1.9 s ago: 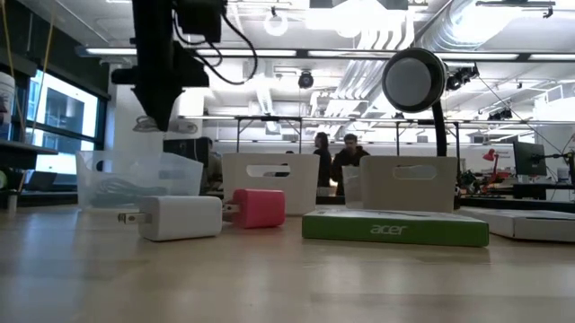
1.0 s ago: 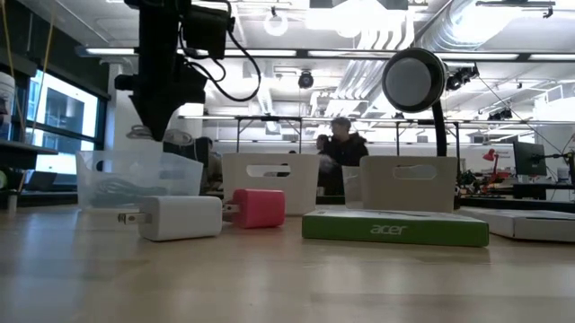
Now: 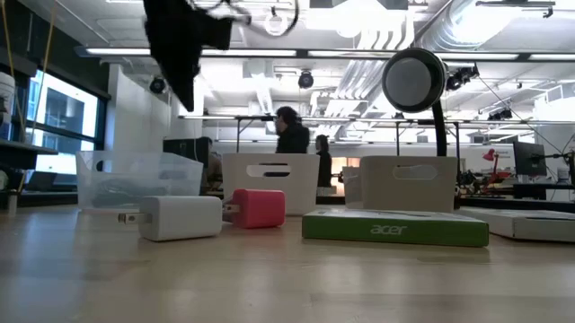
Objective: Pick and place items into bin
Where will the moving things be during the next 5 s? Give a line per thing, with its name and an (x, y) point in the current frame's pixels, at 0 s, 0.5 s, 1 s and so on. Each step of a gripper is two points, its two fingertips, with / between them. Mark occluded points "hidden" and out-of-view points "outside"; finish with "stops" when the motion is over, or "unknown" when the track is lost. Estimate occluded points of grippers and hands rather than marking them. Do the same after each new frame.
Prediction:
robot's left gripper: (194, 94)/(193, 90) (220, 60)/(213, 52) (198, 111)/(191, 103) (207, 139)/(202, 127) (212, 159)/(207, 151) (213, 180)/(208, 179) (212, 183)/(208, 185) (204, 191)/(198, 193) stops

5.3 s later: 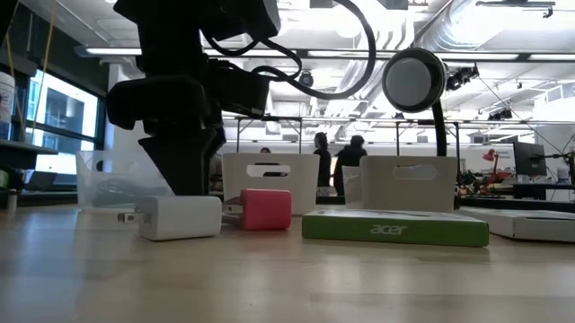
light grey bundled cable: hidden hidden (201, 214) (202, 192) (204, 136) (193, 108) (178, 114) (169, 127) (150, 150) (145, 161) (140, 172)
robot's left gripper: (203, 191)/(199, 193) (205, 196)/(201, 198) (205, 196)/(205, 196) (194, 179)/(194, 179) (211, 116)/(211, 116) (195, 92)/(195, 92) (179, 105)/(179, 105) (167, 112)/(167, 112) (148, 142)/(149, 142) (148, 142)/(150, 143) (164, 130)/(165, 128)

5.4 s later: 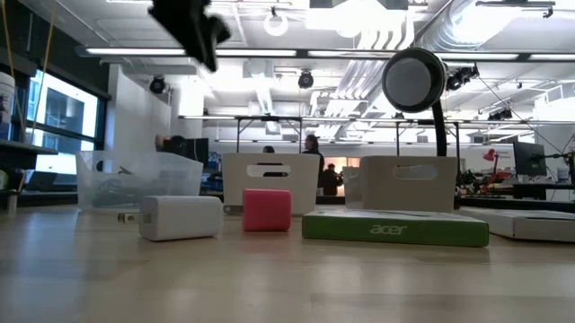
pink wall charger: (265, 210) (265, 210) (265, 210) (265, 210) (265, 210) (265, 210) (265, 210) (265, 210) (265, 210) (261, 210) (267, 184)
robot's left gripper: (218, 51)/(208, 43) (230, 14)/(217, 8) (218, 12)/(203, 4) (260, 71)/(250, 62) (276, 105)/(270, 98) (282, 131)/(267, 120) (286, 144)/(275, 143) (285, 169)/(273, 170) (283, 179)/(268, 183) (281, 186)/(266, 191) (279, 187)/(269, 190)
robot's right gripper: outside outside outside/(489, 1) (550, 14)/(526, 28) outside/(517, 15) outside/(504, 15) outside/(501, 11) stops

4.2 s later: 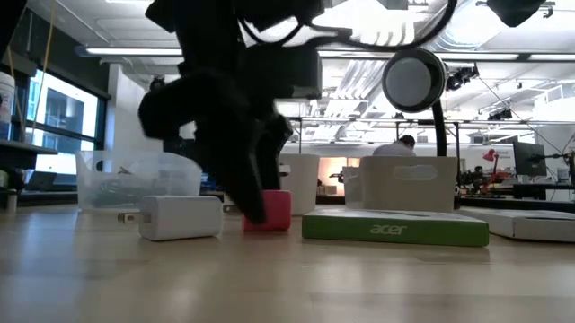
pink wall charger: (265, 210) (258, 211) (274, 166) (290, 121) (305, 75) (288, 112) (286, 123) (293, 135) (287, 150) (282, 165) (281, 168)
robot's left gripper: (280, 188)/(265, 193) (280, 187)/(268, 191) (279, 187)/(269, 190) (297, 138)/(285, 137) (320, 63)/(313, 63) (296, 100)/(290, 103) (298, 105)/(294, 108) (302, 125)/(297, 129) (301, 143)/(297, 148) (295, 148)/(290, 153) (294, 148)/(289, 152)

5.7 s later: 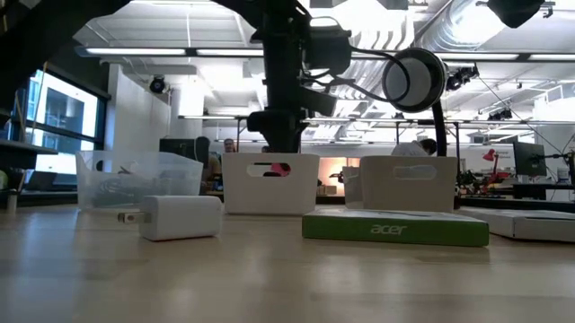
robot's left gripper: (292, 151)/(287, 155) (292, 149)/(283, 156) (270, 154)/(260, 156) (297, 115)/(291, 116) (303, 71)/(292, 67) (285, 31)/(264, 22) (232, 48)/(203, 32) (197, 115)/(183, 107) (192, 139)/(190, 141) (194, 148)/(196, 153) (176, 135)/(166, 137)
robot's right gripper: outside/(495, 12) outside/(494, 12) outside/(493, 13) outside/(492, 13) (509, 2)/(494, 17) (509, 3)/(494, 17) (510, 3)/(494, 16) outside/(500, 13) (524, 1)/(504, 15) stops

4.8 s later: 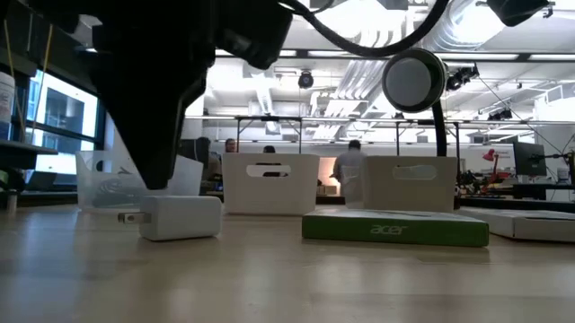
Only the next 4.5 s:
white wall charger: (178, 218) (178, 218) (178, 218) (178, 218) (178, 218) (178, 218) (177, 218) (178, 217) (192, 216) (195, 215)
robot's left gripper: (167, 151)/(160, 155) (167, 135)/(154, 137) (185, 136)/(176, 138) (189, 140)/(172, 144) (176, 161)/(157, 178) (194, 175)/(181, 193) (193, 178)/(181, 192) (192, 187)/(180, 200) (208, 150)/(205, 152) (233, 136)/(225, 136)

